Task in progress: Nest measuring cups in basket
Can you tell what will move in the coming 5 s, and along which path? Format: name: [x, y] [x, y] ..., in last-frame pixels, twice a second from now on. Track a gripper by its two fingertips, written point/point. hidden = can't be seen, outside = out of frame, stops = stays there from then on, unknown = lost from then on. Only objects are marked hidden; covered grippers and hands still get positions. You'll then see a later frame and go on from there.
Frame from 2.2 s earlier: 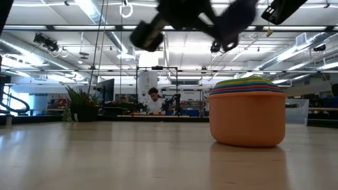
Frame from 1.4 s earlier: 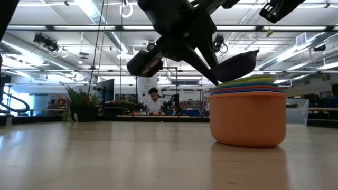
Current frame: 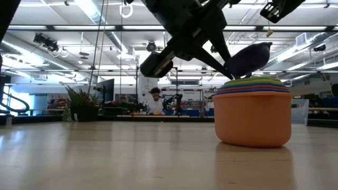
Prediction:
small purple measuring cup: [248, 60] [254, 75] [253, 84] stops
robot's left gripper: [234, 77]/[237, 74] [231, 79]/[241, 71] [234, 68]/[244, 58] [231, 5]/outside [164, 49]/[166, 42] [175, 83]/[176, 78] [182, 96]/[181, 93] [185, 92]/[182, 88] [184, 92]/[182, 88] [174, 85]/[171, 75] [218, 55]/[225, 38]
robot's right gripper: [283, 13]/[283, 14] [283, 13]/[283, 14] [283, 13]/[283, 14] [280, 9]/[280, 9] [301, 36]/[301, 37] [300, 57]/[300, 58] [297, 79]/[297, 79] [289, 91]/[288, 91] [254, 96]/[254, 96] [252, 81]/[252, 81] [232, 73]/[231, 73]

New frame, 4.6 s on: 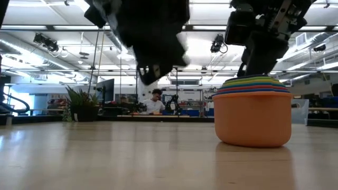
small purple measuring cup: [253, 84] [253, 84] [253, 84] [256, 85] [257, 87] [257, 87] [262, 86] [271, 84] stops
stack of colorful measuring cups with orange outer cup: [252, 112] [252, 112] [252, 112] [256, 112] [257, 112] [256, 112] [260, 110] [266, 109] stops
robot's left gripper: [185, 68]/[183, 56] [219, 64]/[227, 48] [222, 106]/[233, 92] [217, 117]/[226, 107] [212, 121]/[220, 114] [209, 123]/[216, 117] [205, 126]/[211, 121] [206, 114]/[211, 110] [198, 71]/[202, 65] [127, 49]/[125, 43] [87, 22]/[81, 15]
robot's right gripper: [247, 78]/[247, 78] [226, 68]/[226, 68] [213, 65]/[213, 65] [215, 85]/[215, 85] [220, 96]/[220, 96] [239, 104]/[239, 104] [262, 101]/[262, 101] [284, 91]/[284, 91] [265, 57]/[265, 57] [290, 45]/[289, 45] [271, 52]/[265, 58]

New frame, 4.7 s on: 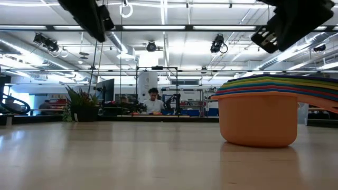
robot's left gripper: [106, 43]/[102, 37] [80, 13]/[73, 5] [77, 9]/outside [77, 10]/outside [77, 9]/outside [77, 10]/outside [80, 6]/outside outside outside outside outside
robot's right gripper: [281, 48]/[279, 49] [270, 48]/[260, 59] [286, 41]/[266, 58] [319, 29]/[287, 50] [317, 28]/[285, 49] [289, 29]/[266, 48] [289, 31]/[273, 45] [321, 58]/[300, 65] outside/[317, 58] outside/[303, 55] outside/[298, 55]

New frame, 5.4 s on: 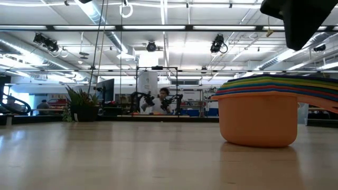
robot's right gripper: outside/[293, 48] outside/[279, 55] [331, 62]/[264, 68] outside/[270, 85] [335, 98]/[264, 85] outside/[267, 84] [331, 117]/[265, 89] [332, 127]/[265, 97] [326, 128]/[261, 100] [326, 128]/[261, 100] [321, 128]/[260, 102]

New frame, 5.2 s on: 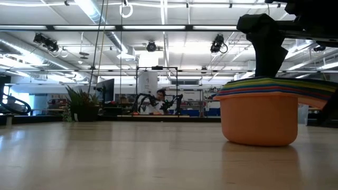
small purple measuring cup: [273, 86] [273, 86] [273, 86] [273, 85] [271, 85] [270, 85] [270, 85] [269, 85] [268, 86] stops
robot's right gripper: [329, 130]/[262, 103] [327, 129]/[264, 104] [315, 126]/[264, 106] [307, 124]/[267, 109] [306, 125]/[269, 112] [303, 124]/[271, 112] [301, 120]/[270, 109] [294, 114]/[271, 107] [292, 109]/[270, 102] [292, 107]/[272, 102] [287, 108]/[268, 102]

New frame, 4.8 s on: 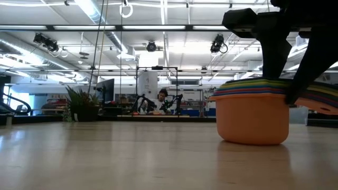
small purple measuring cup: [266, 87] [265, 86] [264, 85] [257, 86] [254, 88] [250, 89] stops
stack of colorful measuring cups with orange outer cup: [261, 109] [260, 108] [260, 106] [252, 108] [249, 109] [246, 110] stops
robot's right gripper: [287, 108]/[269, 102] [292, 105]/[273, 101] [286, 96]/[269, 93] [273, 95]/[265, 93] [277, 97]/[259, 94] [281, 91]/[256, 87] [299, 73]/[271, 72] [330, 71]/[295, 71] [326, 69]/[294, 64] [337, 67]/[305, 57] [332, 64]/[301, 55]

